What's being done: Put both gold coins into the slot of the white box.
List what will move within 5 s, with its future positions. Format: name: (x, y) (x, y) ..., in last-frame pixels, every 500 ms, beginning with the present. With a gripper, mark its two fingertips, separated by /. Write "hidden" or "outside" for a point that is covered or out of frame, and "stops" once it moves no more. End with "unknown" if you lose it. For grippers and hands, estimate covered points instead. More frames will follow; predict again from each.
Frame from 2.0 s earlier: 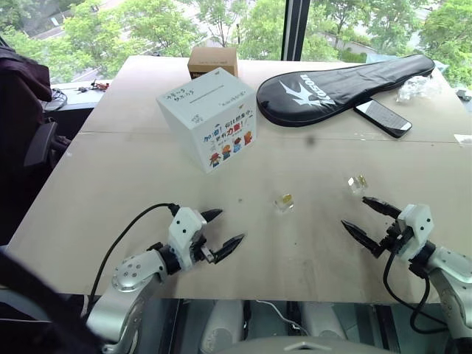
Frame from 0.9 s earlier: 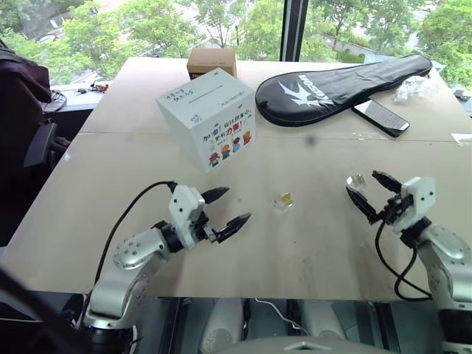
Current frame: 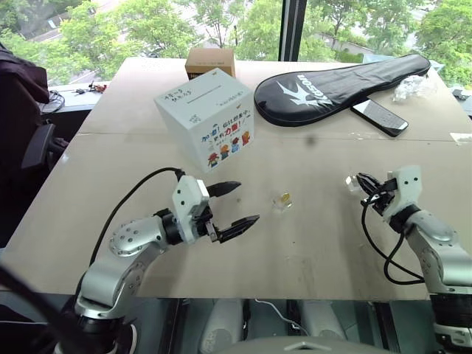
gold coin: (361, 180) (361, 180) (361, 180) (357, 174) (336, 151) (284, 133) (266, 135) (248, 138) (199, 108) (191, 93) (191, 92)
left gripper: (241, 184)/(260, 216) (243, 184)/(261, 217) (243, 183)/(262, 216) (243, 178)/(263, 208) (243, 152)/(263, 167) (249, 131)/(259, 126) (242, 132)/(249, 129) (234, 133)/(240, 133) (197, 100)/(199, 103) (192, 86)/(194, 89) (192, 85)/(195, 88)
right gripper: (356, 176)/(358, 174) (356, 176)/(358, 173) (350, 181)/(365, 173) (354, 172)/(357, 170) (336, 151)/(338, 148) (290, 132)/(294, 130) (290, 140)/(294, 136) (289, 148)/(295, 143) (305, 164)/(315, 153) (301, 155)/(313, 136) (297, 153)/(311, 130)

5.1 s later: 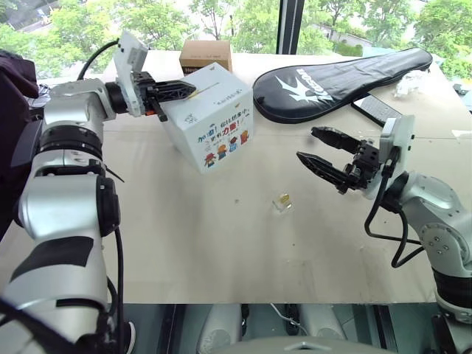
gold coin: (285, 198) (285, 198) (285, 198) (285, 198) (285, 198) (285, 197) (285, 196) (280, 186) (263, 147) (256, 136) (252, 136)
left gripper: (193, 86)/(196, 89) (198, 90)/(201, 94) (187, 45)/(203, 69) (200, 113)/(214, 145) (213, 177)/(230, 210) (219, 216)/(237, 249) (217, 215)/(234, 248) (219, 202)/(235, 230) (237, 150)/(250, 157) (243, 138)/(249, 135) (247, 137)/(250, 136)
right gripper: (296, 153)/(310, 130) (296, 153)/(310, 131) (306, 165)/(320, 143) (307, 188)/(318, 166) (293, 200)/(301, 177) (282, 205)/(288, 182) (282, 198)/(284, 186) (277, 183)/(278, 180) (262, 139)/(263, 136) (255, 126)/(257, 123) (251, 126)/(253, 124)

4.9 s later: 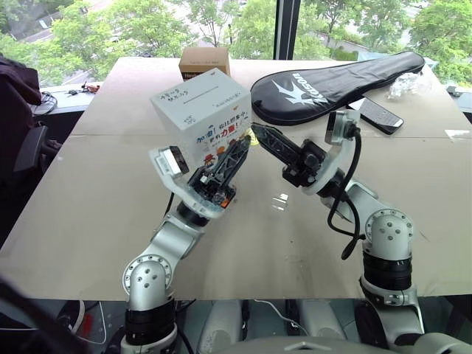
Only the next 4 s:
gold coin: (252, 136) (241, 128) (208, 100) (183, 81) (185, 88) (187, 92) (188, 93) hidden hidden
left gripper: (246, 136)/(250, 136) (236, 127)/(239, 128) (203, 98)/(206, 100) (180, 78)/(183, 81) (181, 86)/(184, 88) (183, 91)/(186, 94) (184, 90)/(189, 95) (181, 77)/(193, 91) (179, 64)/(197, 85)
right gripper: (251, 126)/(253, 124) (264, 121)/(267, 119) (285, 130)/(292, 119) (291, 147)/(304, 125) (297, 133)/(314, 111) (300, 123)/(318, 101) (297, 118)/(315, 97) stops

